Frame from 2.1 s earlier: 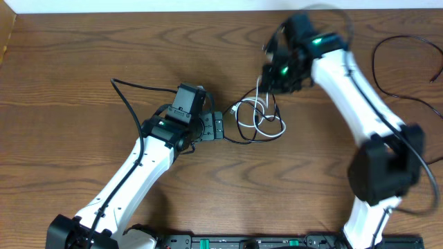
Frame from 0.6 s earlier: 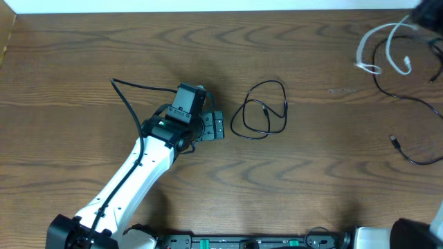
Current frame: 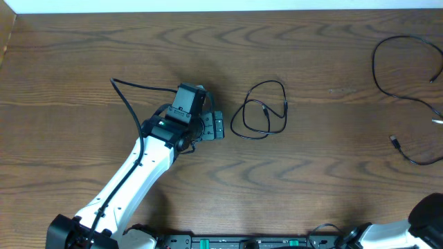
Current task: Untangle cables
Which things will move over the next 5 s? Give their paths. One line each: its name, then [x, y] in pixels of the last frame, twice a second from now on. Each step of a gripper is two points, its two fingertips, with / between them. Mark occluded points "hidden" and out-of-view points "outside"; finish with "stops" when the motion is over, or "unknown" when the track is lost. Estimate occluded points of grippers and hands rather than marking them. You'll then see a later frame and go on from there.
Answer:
coiled black cable: [262, 113] [262, 113] [262, 113] [262, 113] [262, 113] [262, 113] [262, 114] [263, 113] [280, 78] [306, 45] [342, 29]
robot's left gripper: [192, 124]/[222, 123] [192, 124]/[222, 123] [192, 124]/[222, 123] [180, 119]/[210, 114] [167, 125]/[196, 117] stops
robot's right gripper: outside outside outside [344, 52]/[369, 63] [275, 92]/[295, 85] [262, 116]/[276, 108] [268, 120]/[273, 118] [272, 118]/[274, 118] [282, 104]/[282, 104] [341, 19]/[341, 19] [358, 25]/[358, 25]

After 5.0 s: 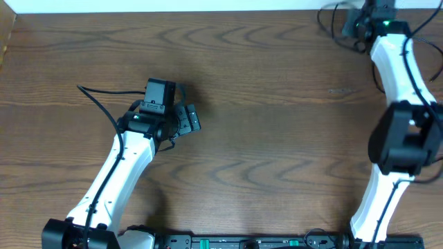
coiled black cable: [342, 29] [345, 47] stops
robot's left gripper: [167, 125]/[196, 117] [167, 125]/[196, 117] [168, 126]/[197, 119] [160, 111]/[194, 109] stops
robot's right gripper: [358, 25]/[358, 25] [343, 47]/[366, 55] [362, 34]/[399, 45] [346, 64]/[389, 66] [361, 95]/[410, 98] [365, 106]/[415, 111] [359, 107]/[407, 108] [338, 126]/[379, 124] [331, 136]/[369, 135] [329, 139]/[366, 138] [329, 139]/[366, 138]

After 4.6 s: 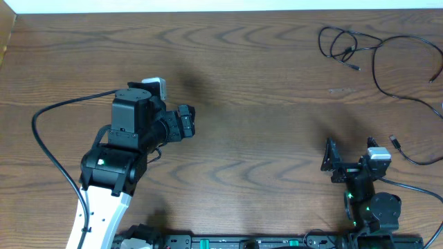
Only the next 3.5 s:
robot's left gripper: [161, 111]/[194, 109] [161, 112]/[194, 110] [154, 111]/[188, 108] [136, 113]/[170, 109] [124, 130]/[157, 127] [125, 140]/[158, 137] stops

